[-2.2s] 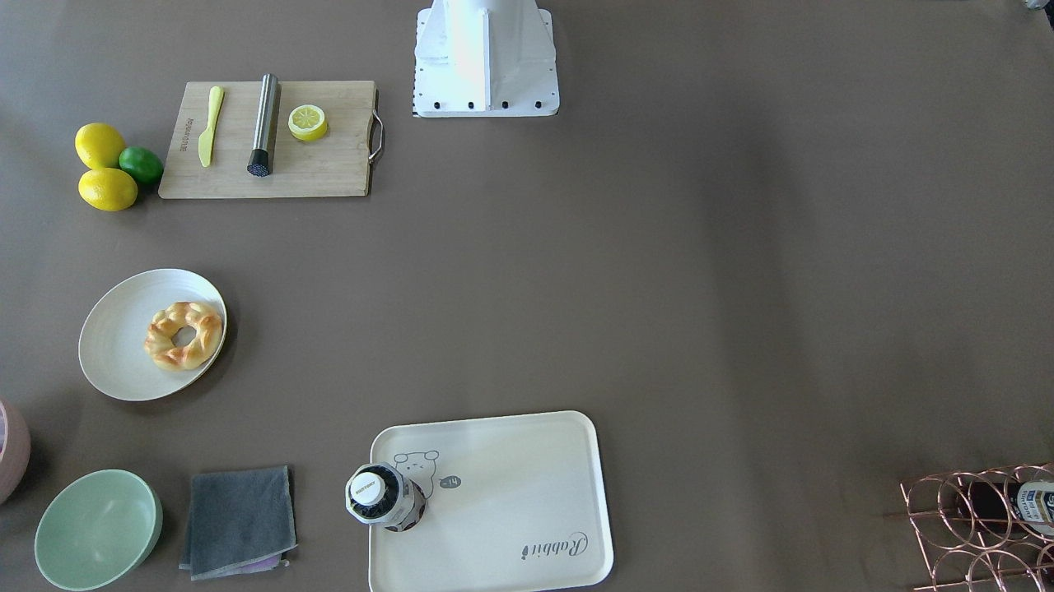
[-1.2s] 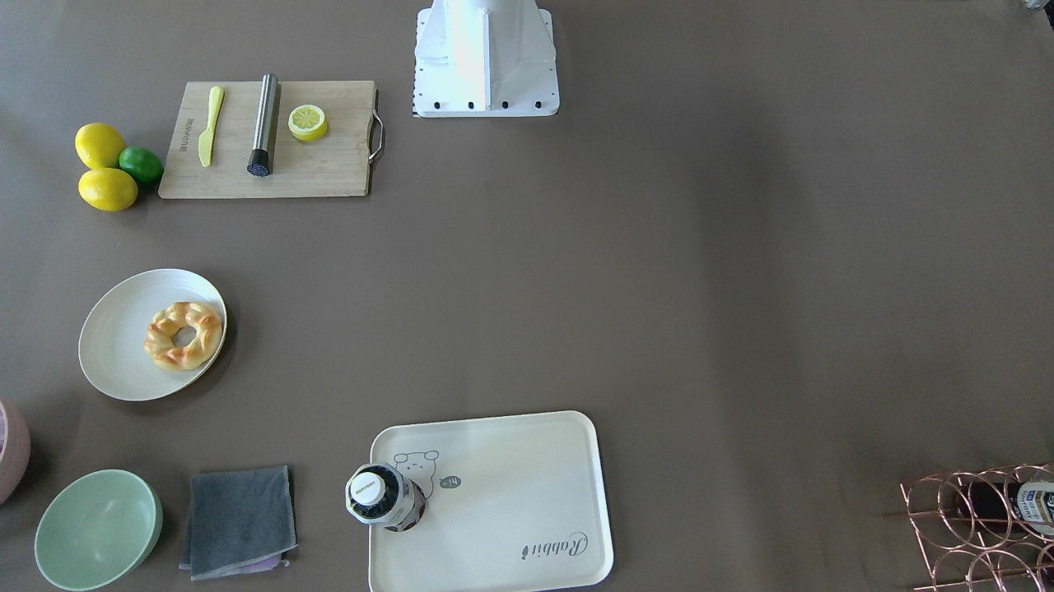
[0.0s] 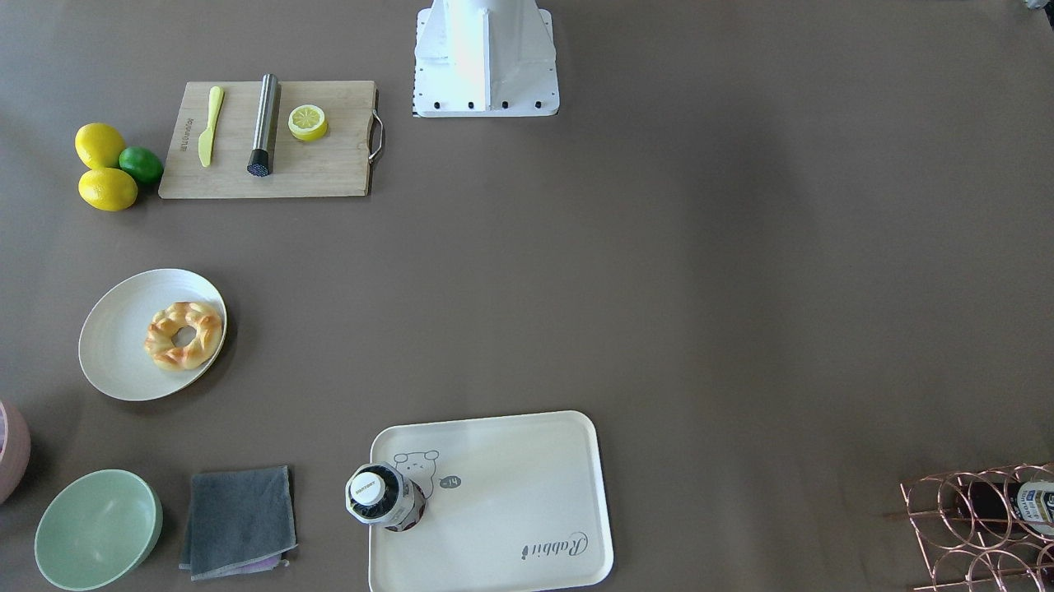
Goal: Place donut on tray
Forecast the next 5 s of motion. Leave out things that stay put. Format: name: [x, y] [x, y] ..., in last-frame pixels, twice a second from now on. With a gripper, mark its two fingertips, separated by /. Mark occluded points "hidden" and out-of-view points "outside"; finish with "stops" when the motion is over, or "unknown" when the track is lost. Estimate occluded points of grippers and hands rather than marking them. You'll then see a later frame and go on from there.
white round plate: [153, 334] [153, 334] [153, 334] [153, 334] [153, 334] [153, 334] [158, 332] [164, 330] [220, 336] [311, 347] [420, 337]
golden twisted donut: [183, 335] [183, 335] [183, 335] [183, 335] [183, 335] [183, 335] [187, 332] [193, 327] [248, 333] [336, 345] [442, 337]
left gripper: outside outside outside outside outside [109, 317]/[61, 319] [109, 318]/[75, 321] [109, 320]/[94, 323] [161, 324]/[155, 327] [249, 329]/[243, 332] [354, 313]/[348, 315]
right gripper: outside outside outside outside outside [1029, 243]/[1052, 255] [1029, 243]/[1052, 255] [1029, 243]/[1052, 255] [1017, 248]/[1052, 259] [997, 255]/[1048, 265] [928, 252]/[982, 262]

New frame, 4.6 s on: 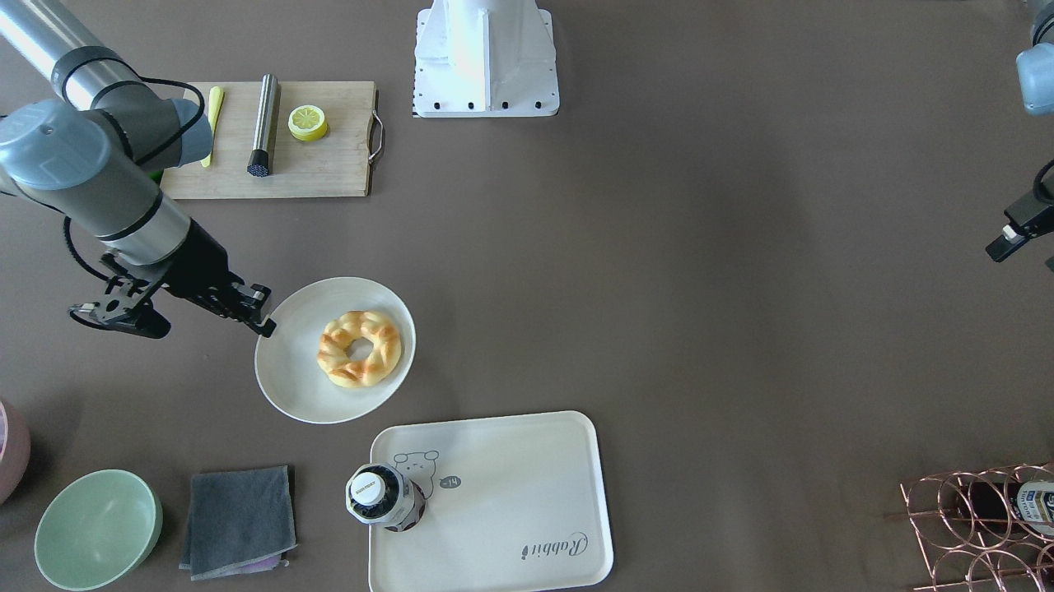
white round plate: [334, 350] [449, 333] [550, 295] [620, 265] [647, 266] [674, 267] [688, 268] [686, 266] [684, 265] [651, 355] [610, 468]
golden twisted donut: [359, 349] [471, 332] [571, 297] [640, 269] [665, 270] [691, 272] [704, 273] [702, 272] [700, 271] [669, 356] [629, 462]
left gripper: [272, 331]/[265, 334] [383, 307]/[376, 309] [483, 263]/[476, 265] [553, 228]/[547, 229] [581, 226]/[574, 227] [609, 225]/[602, 225] [627, 224]/[614, 221] [632, 224]/[605, 216] [638, 224]/[596, 210] [521, 241]/[477, 225] [373, 262]/[330, 244]
right gripper: [991, 257]/[1047, 266] [907, 250]/[959, 260] [831, 250]/[882, 259] [782, 251]/[828, 259] [773, 250]/[803, 256] [764, 249]/[778, 253] [758, 249]/[764, 252] [756, 250]/[762, 253] [755, 251]/[761, 255] [715, 321]/[722, 323] [666, 407]/[673, 408]

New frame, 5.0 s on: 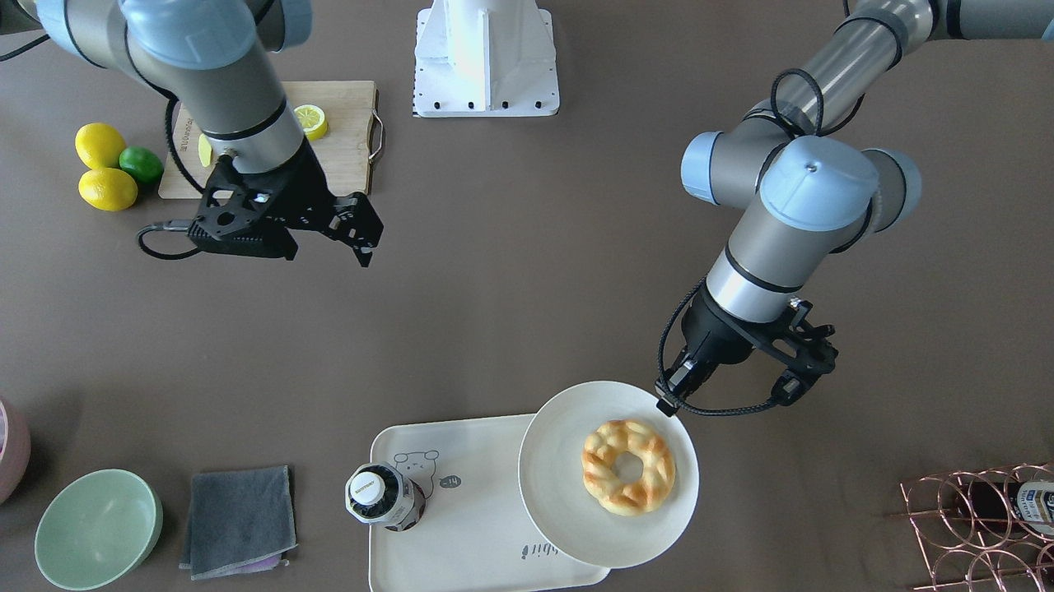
white round plate: [608, 474] [566, 488] [540, 497] [535, 497] stops
golden twisted donut: [627, 467] [584, 479] [557, 486] [553, 483] stops
left gripper: [366, 263]/[323, 245] [192, 281]/[148, 267] [91, 291]/[46, 280] outside outside outside outside outside outside outside outside
right gripper: [664, 411]/[670, 413] [614, 424]/[619, 424] [598, 419]/[608, 417] [629, 389]/[653, 385] [660, 360]/[698, 352] [782, 315]/[828, 308] [955, 265]/[1005, 263] outside outside outside outside

